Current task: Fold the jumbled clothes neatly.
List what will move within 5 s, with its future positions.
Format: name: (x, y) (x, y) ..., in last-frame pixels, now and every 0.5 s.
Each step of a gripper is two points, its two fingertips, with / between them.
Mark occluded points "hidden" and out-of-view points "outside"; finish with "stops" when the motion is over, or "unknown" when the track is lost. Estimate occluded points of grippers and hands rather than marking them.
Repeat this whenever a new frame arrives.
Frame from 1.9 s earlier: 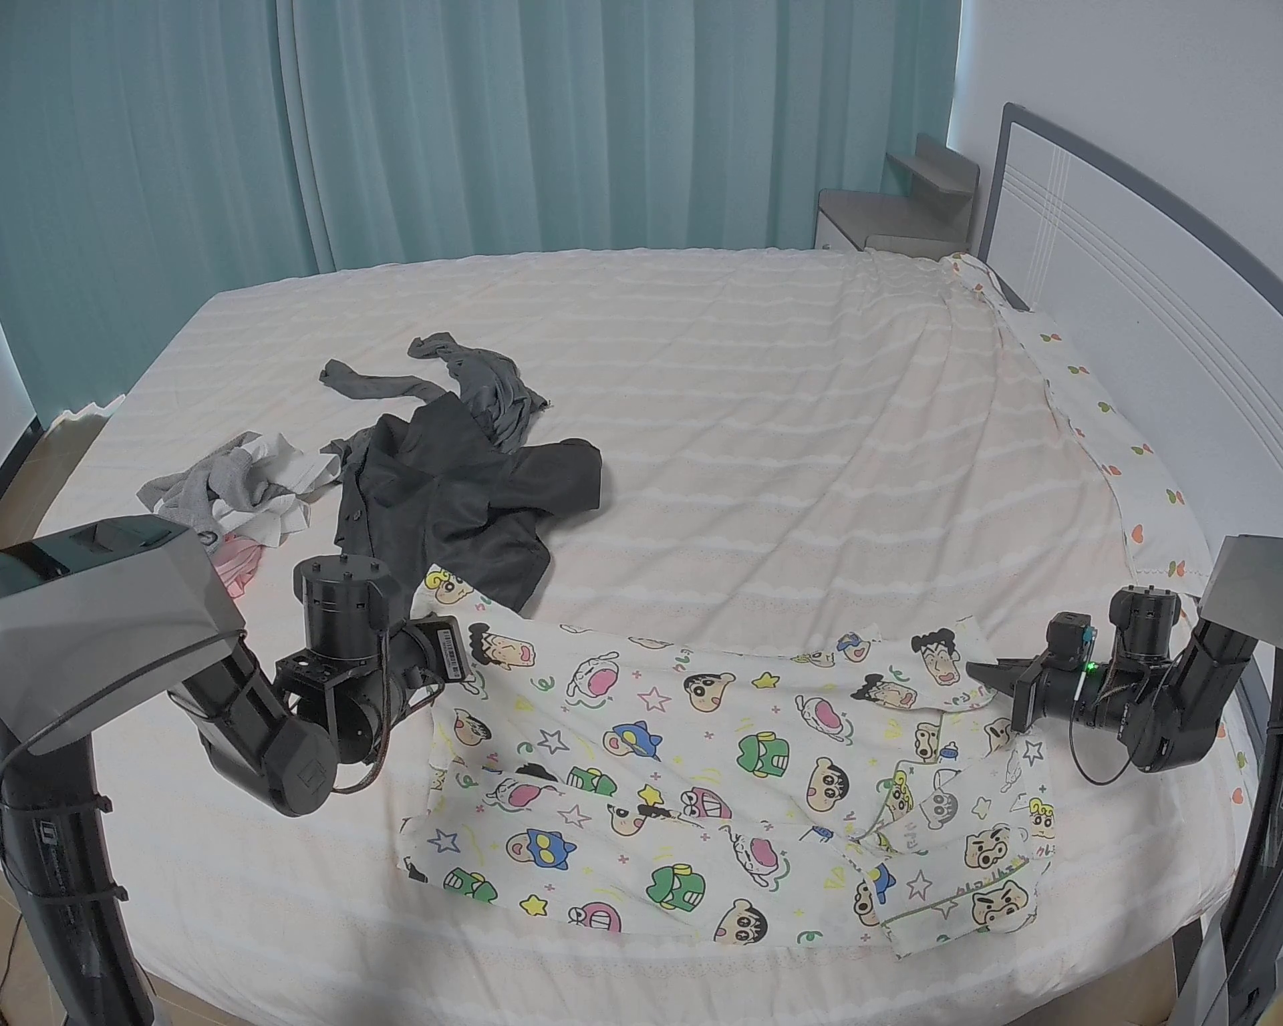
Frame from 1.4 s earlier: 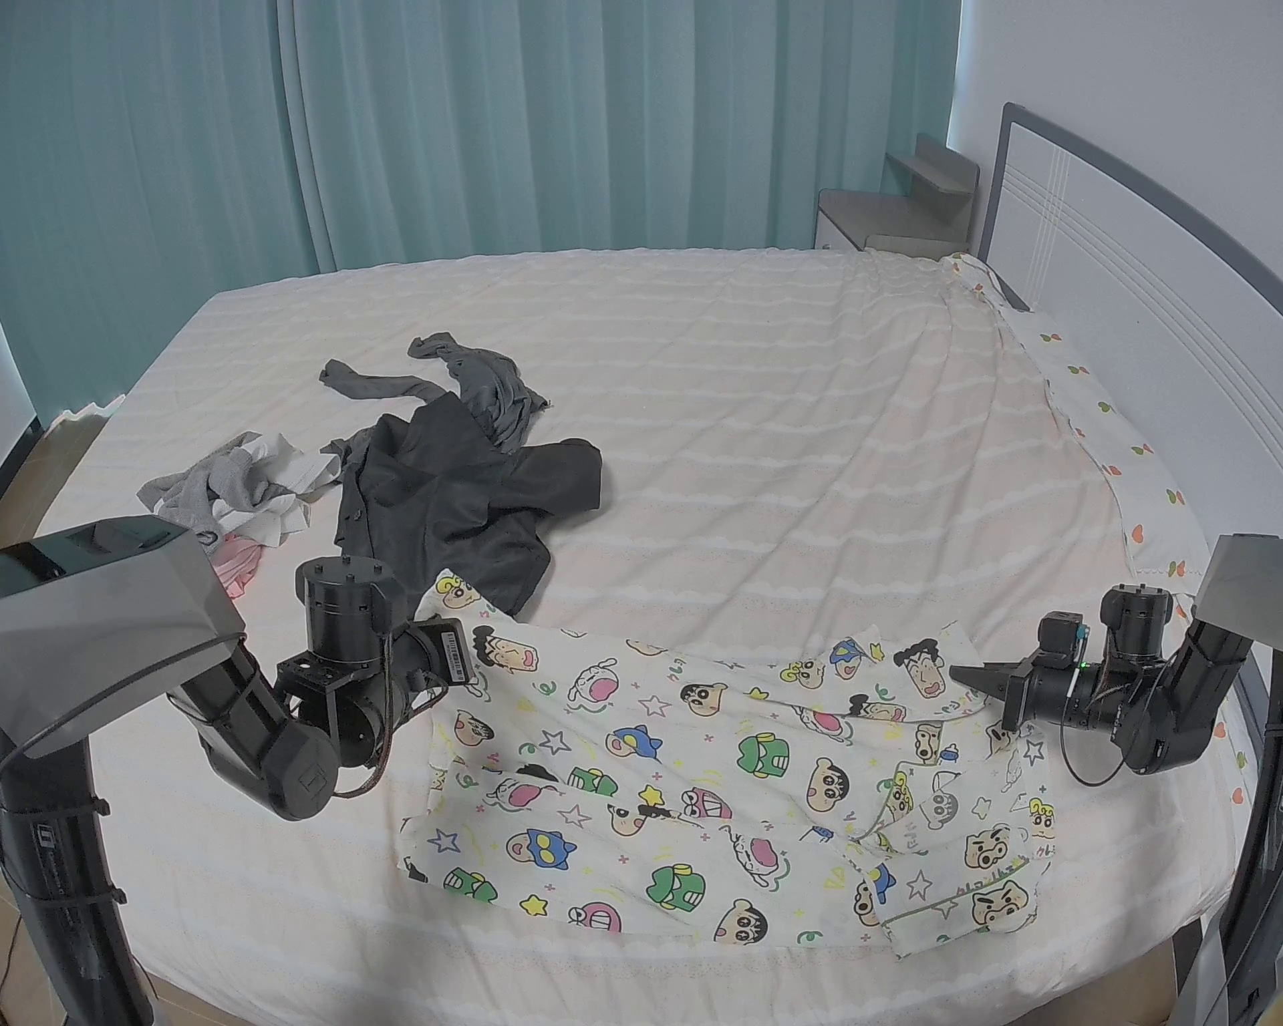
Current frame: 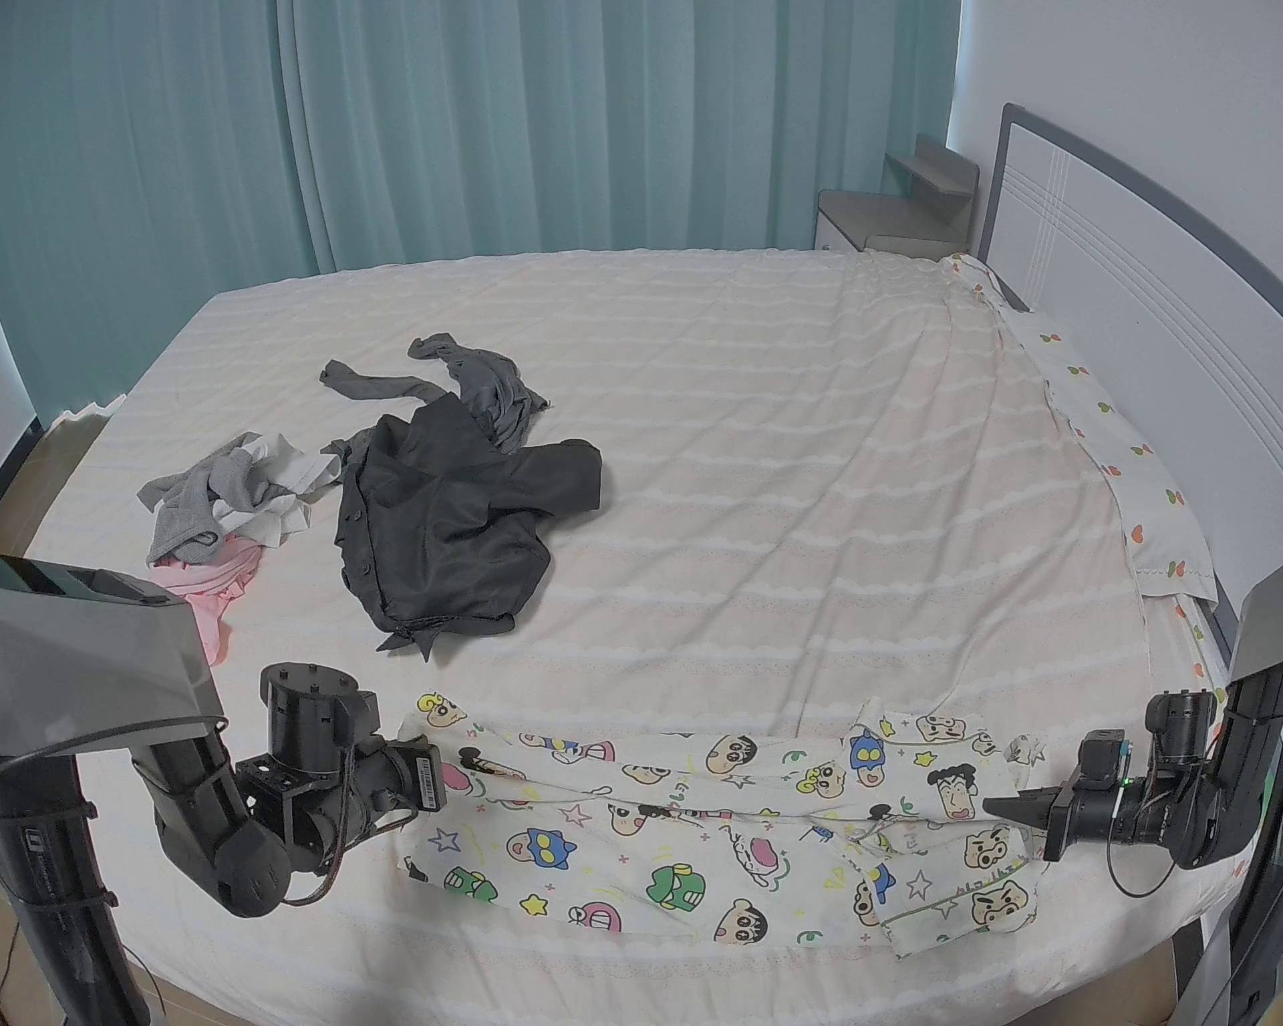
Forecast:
robot's left gripper: (416, 737)/(419, 737) (385, 765)/(450, 770) (341, 718)/(429, 712) (359, 817)/(435, 773) (439, 791)/(499, 708) (442, 799)/(500, 726) (456, 751)/(459, 748) (471, 718)/(475, 715) (447, 776)/(451, 774) (423, 766)/(509, 723) (397, 732)/(472, 660)
robot's right gripper: (987, 796)/(989, 794) (975, 837)/(996, 814) (1005, 820)/(1043, 783) (1054, 772)/(1086, 746) (1063, 761)/(1094, 739) (1062, 763)/(1093, 740) (1061, 765)/(1092, 741) (1062, 764)/(1093, 741) (1061, 765)/(1093, 742) (1051, 776)/(1081, 753) (954, 734)/(1003, 723)

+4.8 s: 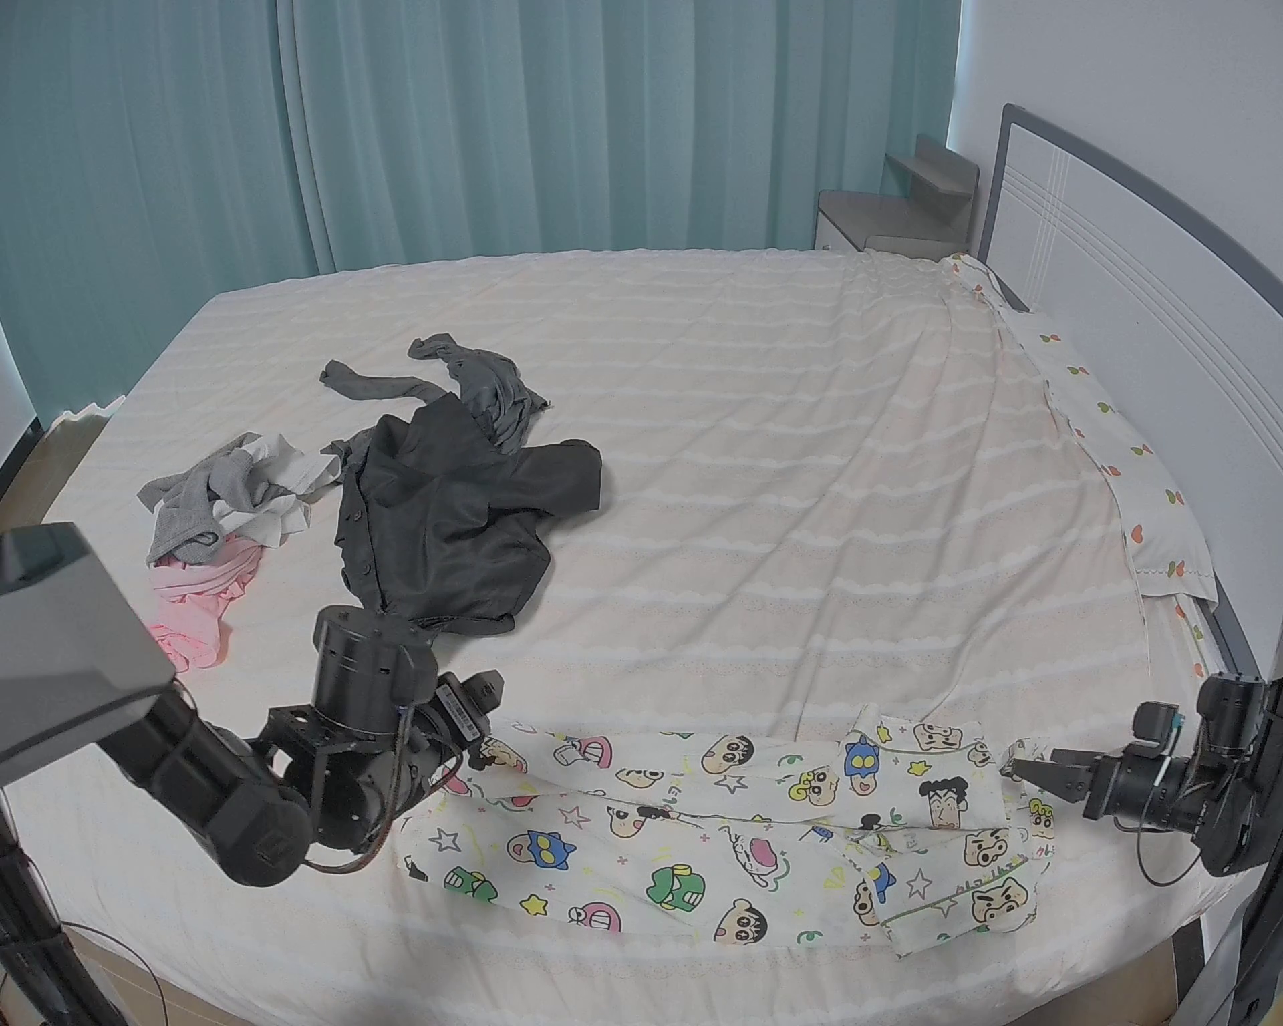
white cartoon-print shirt: (734, 832) (734, 832) (734, 832) (734, 832) (734, 832) (734, 832) (733, 832) (732, 833) (731, 835) (706, 835) (645, 833)
robot's left gripper: (402, 731)/(488, 675) (368, 786)/(429, 703) (361, 816)/(422, 738) (364, 813)/(429, 739) (355, 782)/(448, 770) (393, 773)/(478, 785) (425, 767)/(509, 777) (446, 777)/(526, 787) (479, 801)/(484, 802) (444, 793)/(449, 794) (387, 788)/(392, 788)
robot's right gripper: (1012, 758)/(1051, 747) (891, 746)/(945, 739) (911, 803)/(966, 799) (931, 812)/(985, 803) (1017, 728)/(1059, 746) (1057, 688)/(1092, 718) (1054, 687)/(1090, 716) stops

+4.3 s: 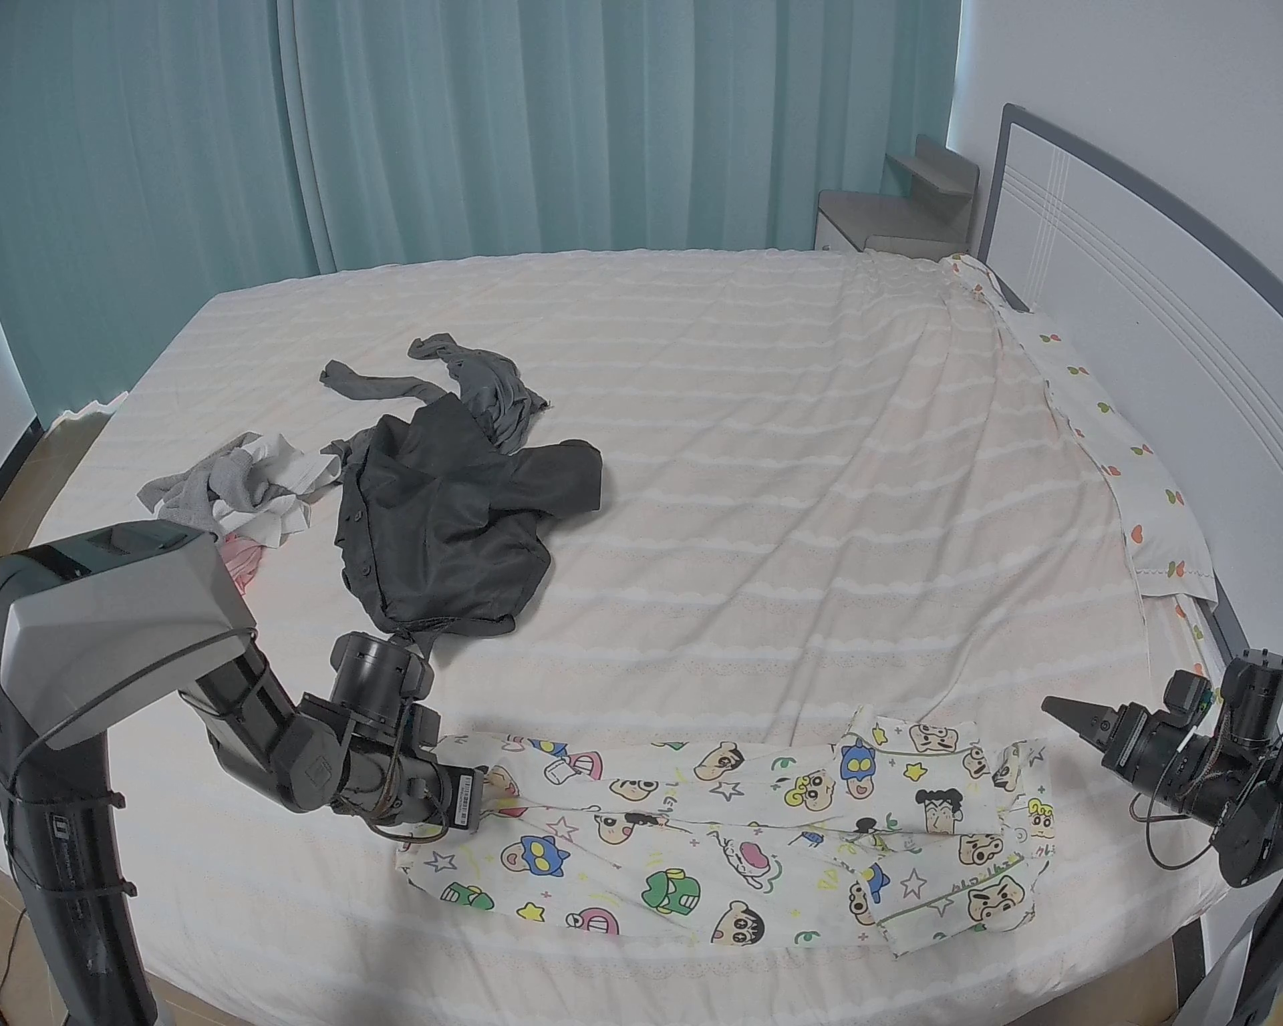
white cartoon-print shirt: (730, 836) (670, 834) (609, 832) (549, 830) (537, 826) (581, 810) (640, 809) (692, 810) (700, 815) stops
robot's left gripper: (462, 797)/(467, 798) (409, 789)/(414, 789) (336, 781)/(341, 781) (235, 775)/(239, 775) (242, 776)/(246, 775) (383, 689)/(389, 688) (640, 687)/(648, 684) (766, 681)/(773, 678) (737, 696)/(822, 657) (684, 680)/(798, 624) (453, 748)/(548, 679)
robot's right gripper: (1049, 695)/(1085, 723) (1049, 694)/(1085, 723) (1049, 695)/(1085, 723) (1050, 694)/(1087, 722) (1051, 695)/(1087, 724) (1049, 698)/(1086, 728) (1047, 701)/(1084, 731) (1046, 702)/(1083, 732) (1044, 705)/(1082, 734) (1041, 708)/(1078, 737) (929, 713)/(987, 723)

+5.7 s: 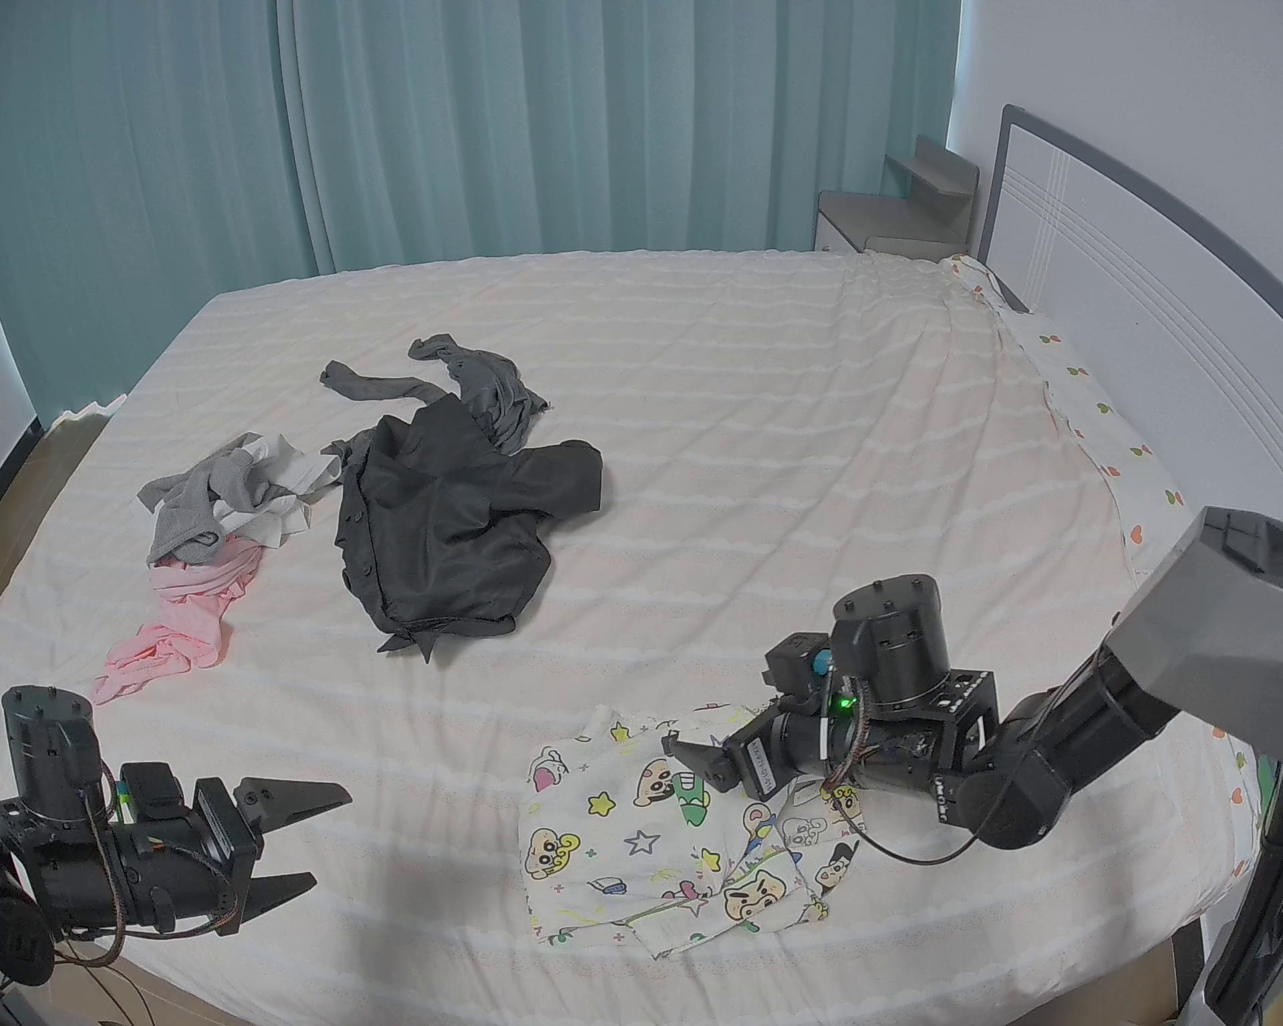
robot's left gripper: (310, 876)/(339, 797) (326, 888)/(357, 813) (331, 904)/(365, 831) stops
robot's right gripper: (672, 735)/(762, 670) (640, 784)/(711, 707) (646, 776)/(713, 700) (683, 759)/(696, 744) (745, 776)/(748, 772) (847, 833)/(850, 829) (870, 875)/(878, 864) (859, 884)/(921, 823) (819, 753)/(884, 727) (805, 713)/(869, 699) (803, 710)/(866, 697)

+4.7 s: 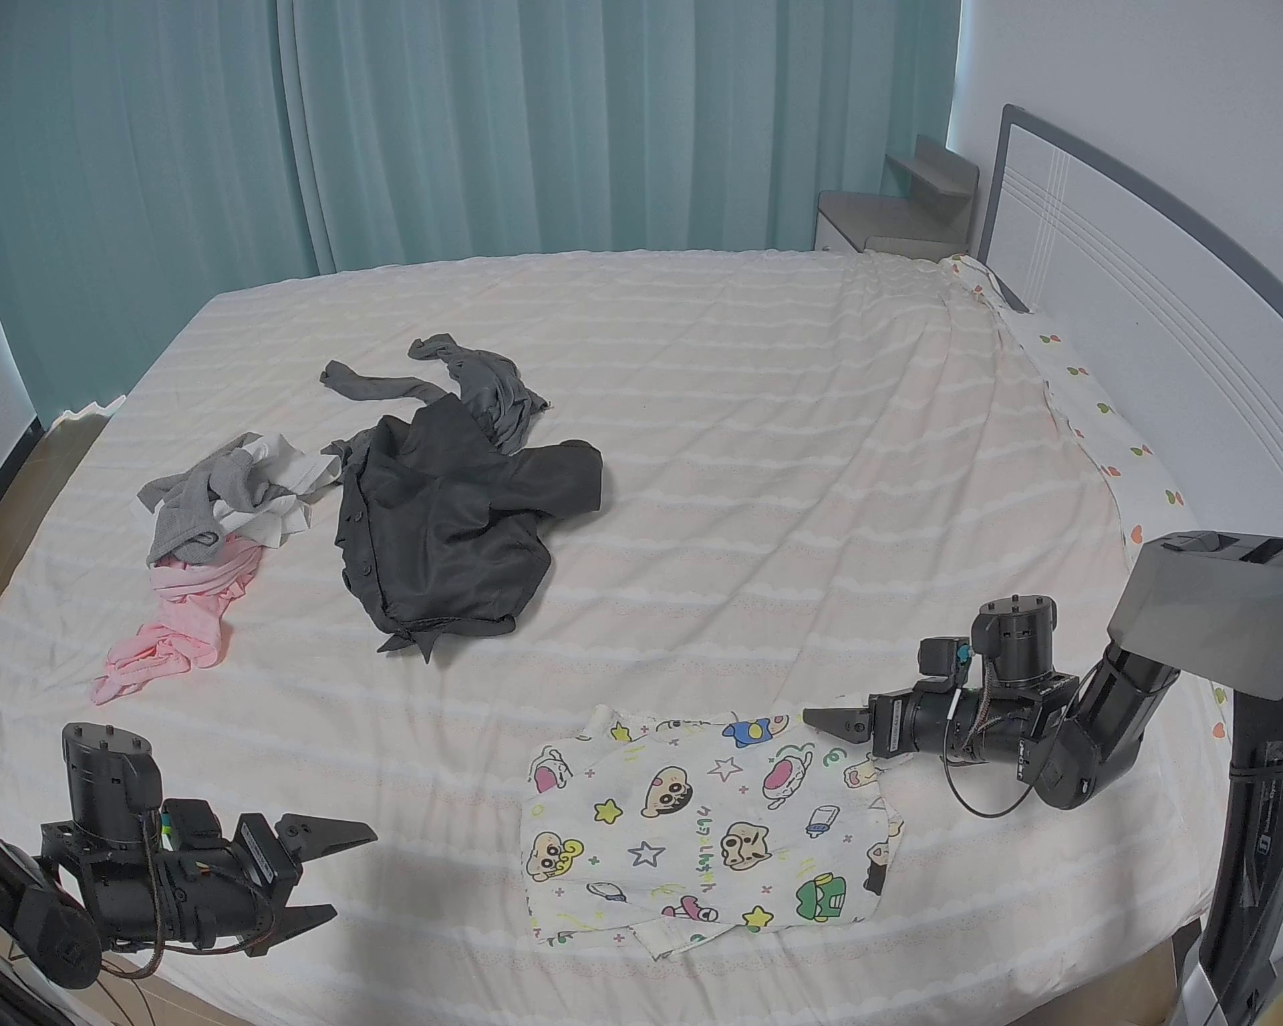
robot's left gripper: (332, 908)/(367, 835) (333, 910)/(369, 837) (335, 912)/(371, 839) (335, 912)/(371, 840) (335, 913)/(371, 840) (335, 913)/(372, 841) (373, 874)/(432, 810) (466, 846)/(545, 795) (513, 832)/(596, 796) (551, 839)/(635, 805) (593, 830)/(600, 828)
robot's right gripper: (805, 704)/(869, 692) (800, 707)/(858, 695) (842, 693)/(845, 693) (878, 677)/(880, 676) (882, 689)/(884, 689) (884, 712)/(945, 709) (871, 772)/(931, 764) (827, 797)/(887, 788) (794, 818)/(857, 805) (769, 818)/(831, 803) (796, 815)/(799, 814)

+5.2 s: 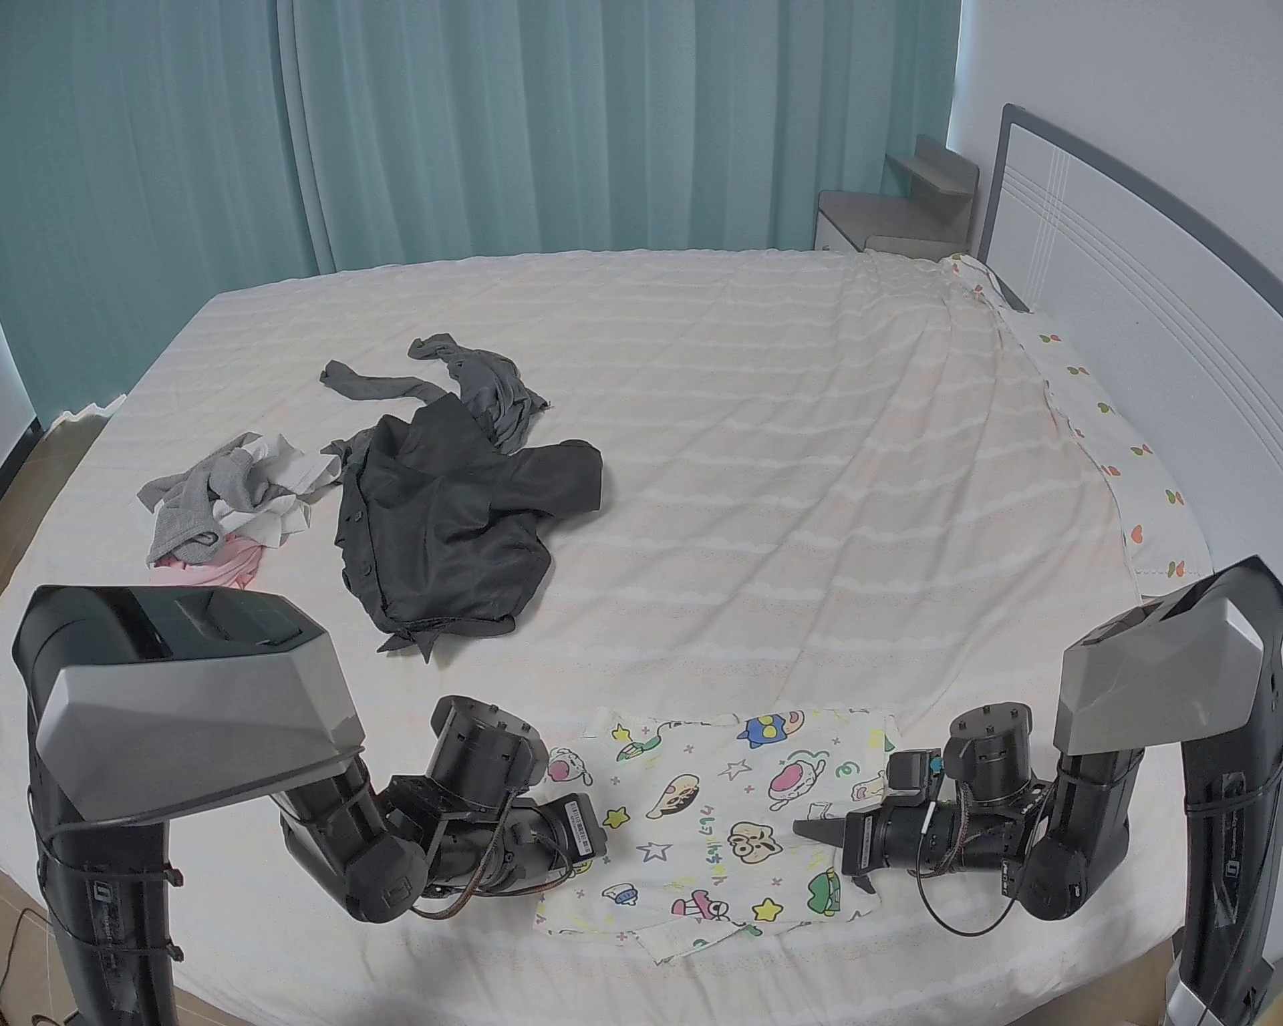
white cartoon-print shirt: (716, 828) (714, 826) (708, 815) (703, 804) (700, 799) (694, 797) (684, 796) (677, 796) (675, 798) stops
robot's left gripper: (594, 834)/(601, 831) (590, 826)/(597, 823) (576, 802)/(583, 799) (568, 795)/(574, 791) (565, 792)/(572, 788) (551, 782)/(557, 779) (538, 779)/(544, 776) (528, 780)/(534, 777) (523, 784)/(529, 781) (524, 794)/(531, 790) (485, 819)/(564, 778)
robot's right gripper: (795, 817)/(799, 816) (789, 821)/(792, 820) (781, 805)/(784, 804) (767, 810)/(771, 809) (767, 811)/(771, 810) (765, 807)/(768, 806) (751, 803)/(754, 801) (746, 801)/(750, 800) (746, 801)/(750, 800) (749, 805)/(753, 803) (732, 824)/(786, 805)

